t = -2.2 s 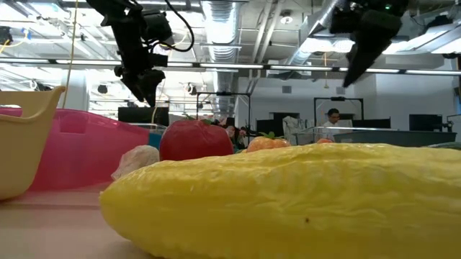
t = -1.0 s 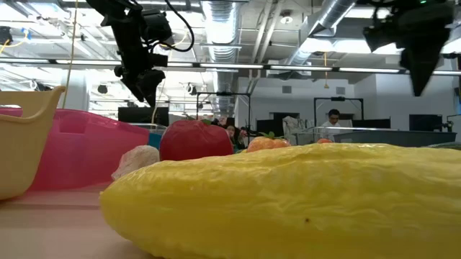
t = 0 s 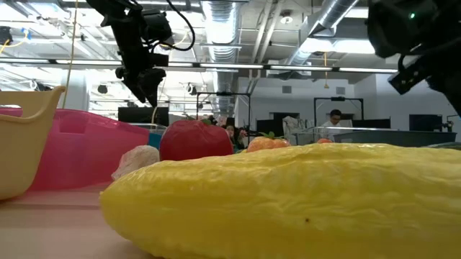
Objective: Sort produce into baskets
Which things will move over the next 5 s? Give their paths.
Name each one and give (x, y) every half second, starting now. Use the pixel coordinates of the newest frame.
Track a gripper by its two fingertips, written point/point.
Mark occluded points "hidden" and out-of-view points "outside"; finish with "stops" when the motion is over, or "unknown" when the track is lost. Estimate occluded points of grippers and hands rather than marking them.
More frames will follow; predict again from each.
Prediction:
red apple: hidden hidden hidden hidden hidden (451, 131) (389, 110) (341, 96) (337, 117) (314, 148) (314, 148)
robot's left gripper: (145, 102)/(154, 105) (145, 102)/(154, 105) (145, 102)/(154, 105) (145, 102)/(154, 105) (145, 102)/(154, 105) (145, 102)/(155, 105) (146, 102)/(155, 105) (146, 102)/(155, 105) (145, 102)/(155, 105) (173, 96)/(178, 94) (194, 103)/(187, 99)
robot's right gripper: outside outside outside outside outside outside (374, 100)/(380, 93) (334, 99)/(342, 93) (338, 105)/(349, 101) stops

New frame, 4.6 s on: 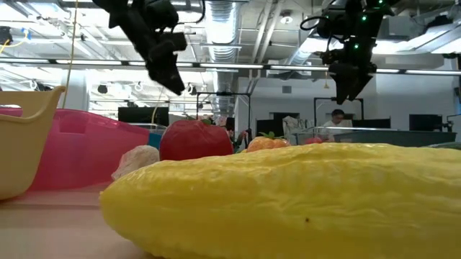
orange carrot: hidden hidden hidden hidden hidden (202, 109) (174, 98) (155, 90) (113, 102) hidden hidden
robot's left gripper: (181, 93)/(183, 89) (194, 114)/(188, 111) (189, 156)/(183, 158) (185, 162)/(178, 164) (184, 162)/(181, 163) (190, 135)/(187, 135) (151, 93)/(147, 90) (144, 87)/(142, 86) (103, 96)/(99, 95) (85, 116)/(76, 117) (87, 115)/(76, 118)
robot's right gripper: (339, 105)/(351, 101) (339, 105)/(351, 101) (337, 105)/(350, 102) (337, 105)/(350, 102) (337, 105)/(350, 102) (337, 105)/(350, 102) (337, 105)/(350, 102) (334, 103)/(346, 103) (330, 100)/(339, 100) (316, 89)/(323, 92) (305, 70)/(308, 82)

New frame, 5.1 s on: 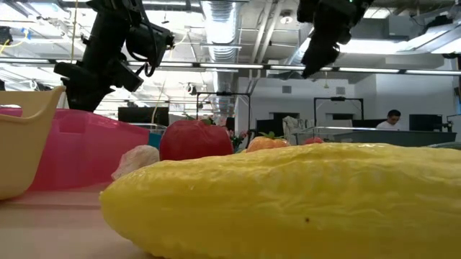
small orange pumpkin: (268, 150) (268, 150) (268, 150) (268, 150) (270, 150) (292, 104) (314, 100) (334, 111) (346, 122) (349, 129) (354, 127)
robot's left gripper: (87, 116)/(76, 118) (91, 117)/(81, 120) (92, 117)/(82, 120) (94, 118)/(85, 121) (94, 119)/(85, 121) (96, 119)/(87, 122) (96, 119)/(87, 122) (93, 120)/(85, 122) (100, 115)/(93, 116) (108, 111)/(101, 111) (109, 111)/(102, 111)
robot's right gripper: (302, 65)/(303, 78) (285, 30)/(282, 52) (269, 89)/(266, 97) (266, 135)/(265, 139) (270, 166)/(268, 164) (286, 110)/(286, 112) (321, 88)/(331, 85) (335, 112)/(347, 106) (345, 133)/(351, 124) (348, 137)/(354, 127) (358, 135)/(365, 123)

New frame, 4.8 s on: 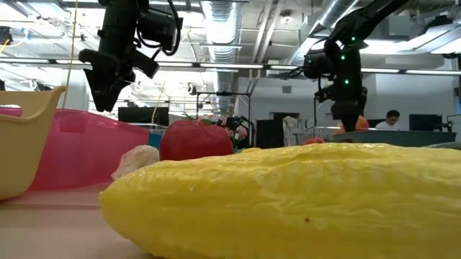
small orange pumpkin: (352, 127) (357, 125) (362, 123) (366, 122) (366, 122) (366, 123) (367, 125) (366, 125) (357, 118) (341, 97) (340, 102)
robot's left gripper: (108, 111)/(101, 111) (110, 111)/(103, 111) (110, 111)/(103, 111) (110, 111)/(103, 111) (112, 111)/(105, 112) (112, 111)/(105, 112) (112, 111)/(105, 112) (112, 111)/(105, 112) (121, 97)/(115, 96) (113, 71)/(110, 66) (104, 51)/(100, 44)
robot's right gripper: (352, 136)/(358, 125) (362, 135)/(366, 124) (362, 135)/(366, 124) (366, 131)/(369, 115) (365, 132)/(367, 117) (365, 132)/(372, 117) (366, 132)/(372, 118) (365, 136)/(374, 124) (345, 123)/(357, 117) (328, 94)/(344, 96) (328, 102)/(344, 103)

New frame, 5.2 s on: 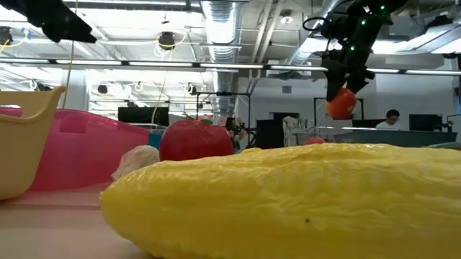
small orange pumpkin: (341, 104) (341, 104) (341, 104) (341, 104) (344, 104) (341, 109) (340, 129) (343, 144) (344, 149) stops
robot's left gripper: (97, 41)/(92, 33) (83, 30)/(78, 19) (77, 27)/(73, 16) stops
robot's right gripper: (328, 102)/(344, 103) (329, 103)/(343, 103) (328, 103)/(343, 103) (329, 103)/(343, 103) (332, 103)/(344, 106) (331, 105)/(347, 105) (324, 132)/(342, 131) (324, 124)/(342, 124) (314, 88)/(329, 92) (300, 63)/(310, 77) (296, 49)/(301, 73)

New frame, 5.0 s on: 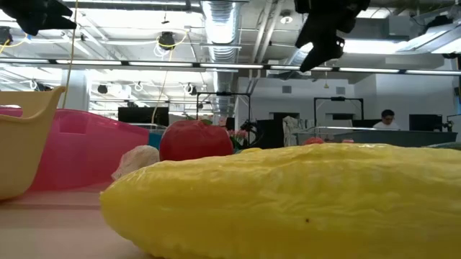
red tomato with green stem: (196, 147) (196, 147) (196, 147) (196, 147) (197, 149) (202, 141) (242, 81) (296, 85) (322, 97) hidden hidden
robot's left gripper: (77, 26)/(73, 16) (79, 21)/(75, 9) (92, 18)/(89, 5) (104, 25)/(101, 11) (107, 23)/(103, 9) (107, 23)/(103, 9) (107, 22)/(102, 8) (113, 28)/(109, 15) (145, 34)/(140, 20) (177, 52)/(171, 42) (191, 49)/(181, 36)
robot's right gripper: (296, 49)/(301, 73) (251, 47)/(252, 83) (211, 87)/(212, 115) (199, 108)/(200, 132) (199, 137)/(202, 153) (192, 151)/(195, 161) (241, 85)/(239, 91) (298, 79)/(306, 80) (318, 105)/(330, 102) (320, 106)/(333, 103) (320, 106)/(334, 103)

